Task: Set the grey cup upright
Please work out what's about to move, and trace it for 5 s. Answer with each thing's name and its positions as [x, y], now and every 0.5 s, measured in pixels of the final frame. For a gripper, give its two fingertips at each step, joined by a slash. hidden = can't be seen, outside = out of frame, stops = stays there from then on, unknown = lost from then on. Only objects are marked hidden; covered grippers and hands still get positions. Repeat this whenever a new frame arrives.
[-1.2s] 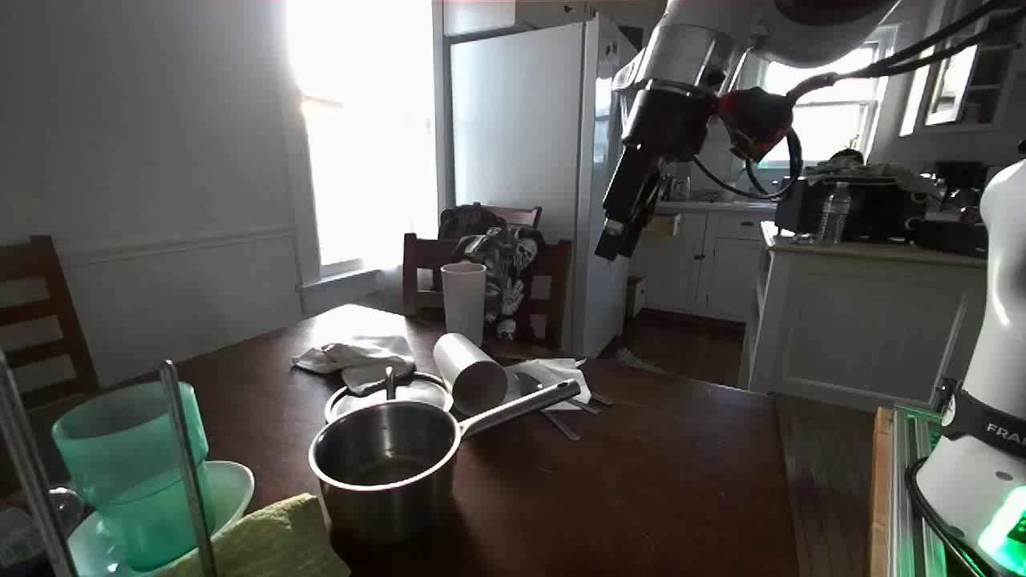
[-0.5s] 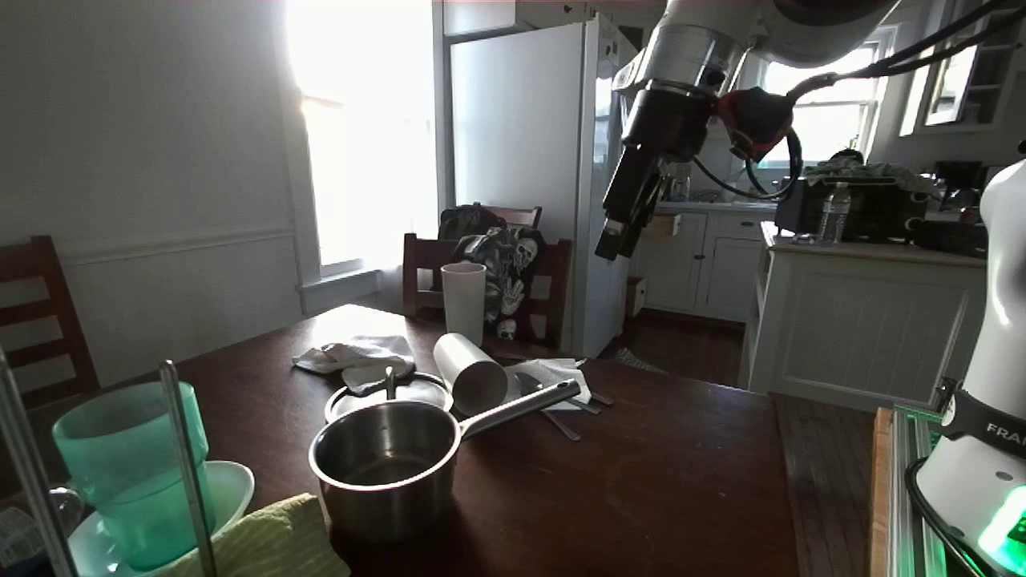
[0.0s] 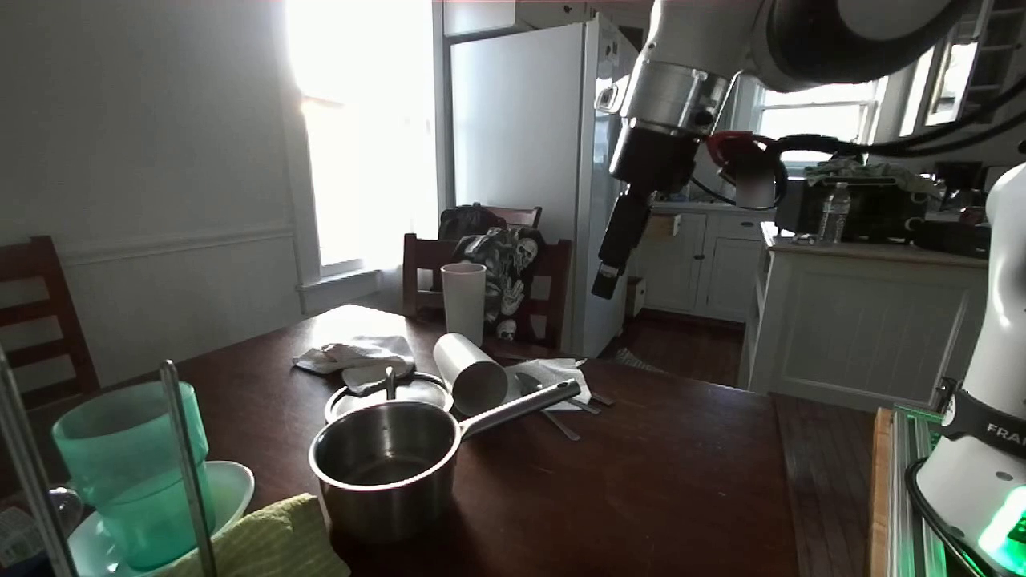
grey plastic cup: [470, 373] [470, 373] [470, 373] [470, 373] [470, 373] [470, 373] [470, 373] [469, 373] [468, 370] [465, 344] [462, 317]
gripper: [614, 271]/[601, 292] [600, 281]/[591, 325] [573, 293]/[568, 346] [541, 301]/[539, 355] [507, 327]/[504, 380] [504, 330]/[500, 382] [495, 321]/[491, 373] [487, 334]/[482, 379] [473, 350]/[471, 372] [462, 332]/[461, 337] [461, 293]/[460, 297]

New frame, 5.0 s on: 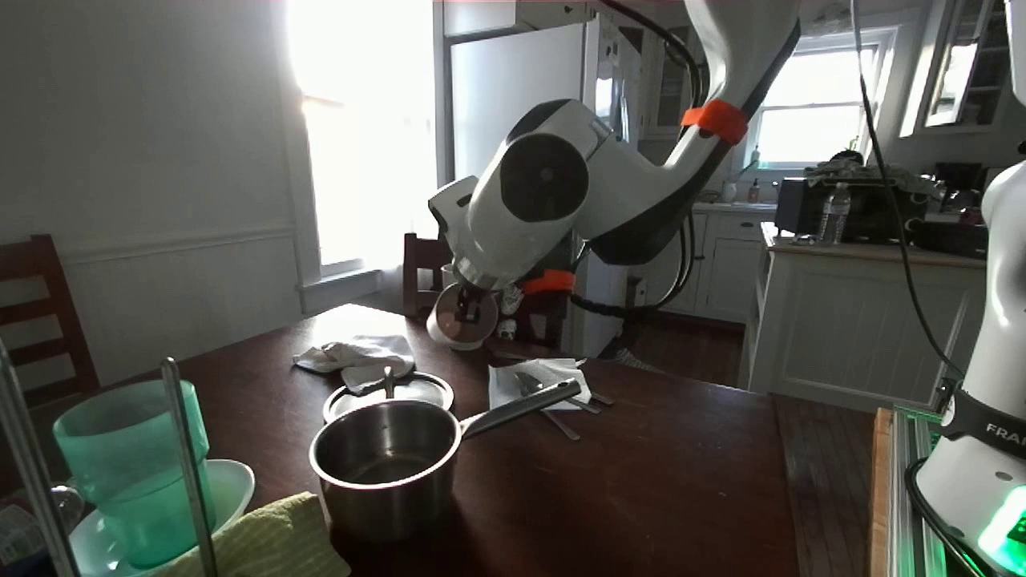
grey plastic cup: [462, 317] [469, 320] [477, 323] [491, 332] [537, 376] [555, 446] [519, 481] [490, 474] stops
gripper: [461, 293]/[460, 297] [476, 262]/[476, 266] [477, 294]/[476, 297] [495, 277]/[495, 280] [537, 324]/[539, 327] [551, 384]/[553, 388] [517, 429]/[519, 434] [495, 412]/[502, 439] [493, 368]/[499, 421] [550, 271]/[561, 307] [611, 183]/[631, 189]

